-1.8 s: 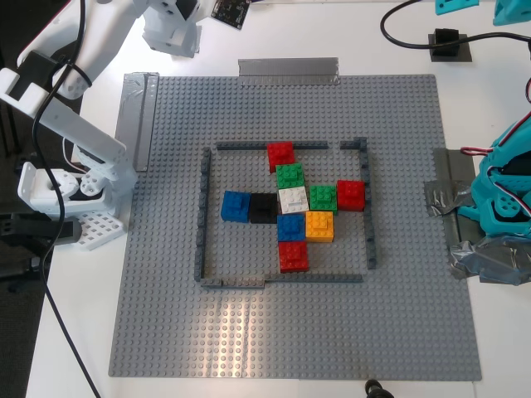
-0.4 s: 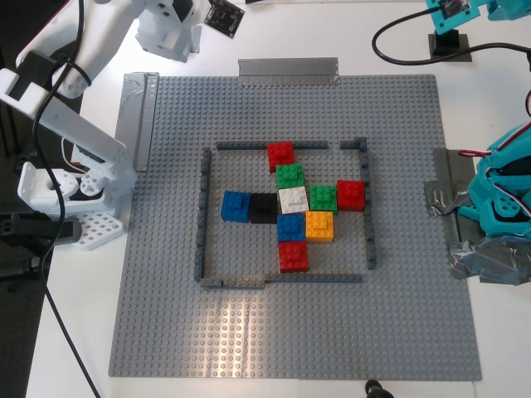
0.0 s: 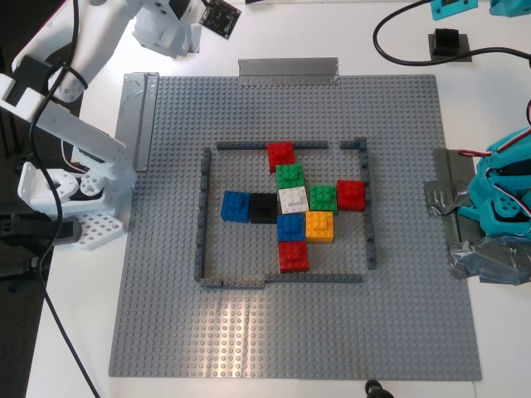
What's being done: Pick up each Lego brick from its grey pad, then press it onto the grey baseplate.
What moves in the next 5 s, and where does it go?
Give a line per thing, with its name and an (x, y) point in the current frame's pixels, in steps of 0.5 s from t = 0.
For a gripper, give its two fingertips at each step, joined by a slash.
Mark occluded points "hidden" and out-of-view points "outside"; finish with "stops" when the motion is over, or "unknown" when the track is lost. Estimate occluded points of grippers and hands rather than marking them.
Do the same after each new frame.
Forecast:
robot's left gripper: (489, 12)/(489, 12) (492, 12)/(492, 12) (492, 12)/(492, 12) (444, 27)/(444, 20) (458, 27)/(458, 18) (461, 34)/(460, 19) (455, 46)/(453, 24) (447, 47)/(445, 25) (441, 43)/(438, 21) (444, 44)/(441, 22) (444, 44)/(442, 30)
robot's right gripper: (186, 54)/(186, 54) (173, 40)/(173, 39) (158, 15)/(158, 14) (156, 23)/(156, 22) (161, 20)/(161, 20) (167, 20)/(167, 19) (167, 23)/(167, 23) (163, 28)/(163, 14) (167, 28)/(167, 11) (177, 34)/(178, 18) (180, 32)/(180, 15)

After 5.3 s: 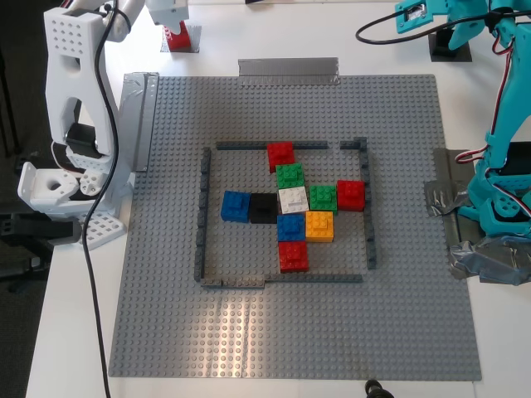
red Lego brick: (177, 35) (177, 35) (178, 35) (173, 27) (180, 30) (188, 98) (213, 139) (243, 170) (255, 179) (261, 180) (265, 182)
black Lego brick: (446, 42) (446, 42) (446, 44) (446, 44) (448, 31) (421, 42) (403, 86) (387, 137) (371, 177) (348, 207) (358, 206)
robot's left gripper: (447, 49)/(446, 35) (447, 49)/(446, 36) (448, 48)/(448, 40) (449, 45)/(448, 40) (455, 34)/(454, 28) (428, 43)/(424, 38) (399, 57)/(392, 53) (394, 125)/(386, 123) (390, 188)/(382, 186) (355, 199)/(347, 198) (362, 196)/(354, 196)
robot's right gripper: (178, 35)/(179, 19) (179, 36)/(179, 22) (176, 39)/(176, 33) (172, 34)/(172, 28) (177, 25)/(179, 18) (179, 98)/(187, 93) (205, 146)/(214, 145) (236, 169)/(245, 170) (250, 174)/(258, 175) (252, 178)/(260, 178) (257, 180)/(265, 181)

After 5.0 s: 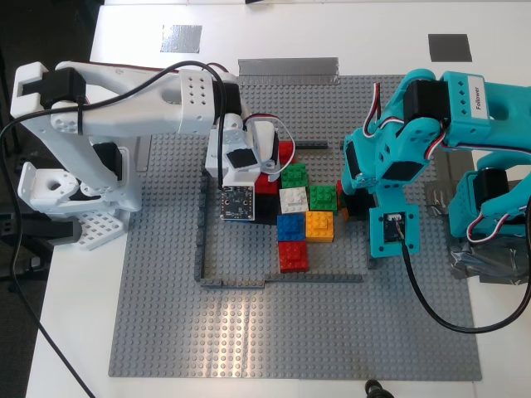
black Lego brick: (358, 206) (344, 197) (368, 205) (365, 208) (368, 212) (369, 218) (360, 225) stops
robot's left gripper: (362, 196)/(354, 196) (347, 191)/(339, 190) (368, 190)/(360, 190) (365, 201)/(358, 204) (363, 199)/(359, 205) (368, 209)/(366, 216) (348, 218)/(347, 225) (345, 218)/(344, 225) (352, 218)/(352, 225) stops
robot's right gripper: (257, 180)/(265, 181) (255, 182)/(274, 182) (246, 169)/(266, 167) (231, 133)/(231, 133) (213, 93)/(213, 93) (187, 65)/(187, 65) (169, 63)/(169, 62) (166, 64)/(166, 64) (166, 62)/(166, 62) stops

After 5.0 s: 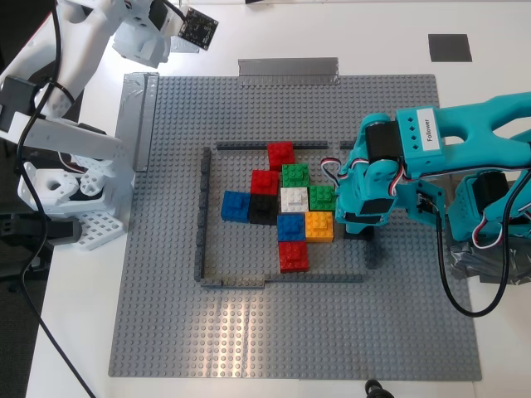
robot's left gripper: (349, 219)/(348, 226) (345, 221)/(344, 228) (344, 222)/(344, 229) (341, 224)/(340, 231) (340, 217)/(339, 224) (340, 215)/(339, 222) (355, 214)/(353, 225) (345, 206)/(342, 216) (333, 127)/(333, 127) (370, 40)/(370, 40) outside
robot's right gripper: (167, 59)/(167, 59) (172, 54)/(172, 53) (174, 50)/(175, 50) (174, 50)/(174, 49) (175, 50)/(175, 50) (185, 41)/(185, 41) (184, 35)/(184, 35) (182, 32)/(182, 32) (177, 35)/(177, 35) (177, 44)/(177, 43) (179, 43)/(179, 43)

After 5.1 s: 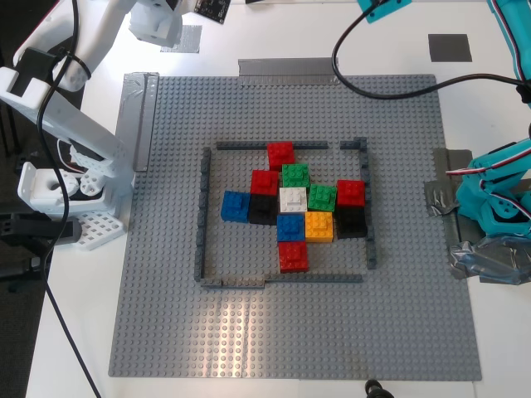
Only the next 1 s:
robot's left gripper: outside (473, 23)/(473, 23) (484, 40)/(484, 40)

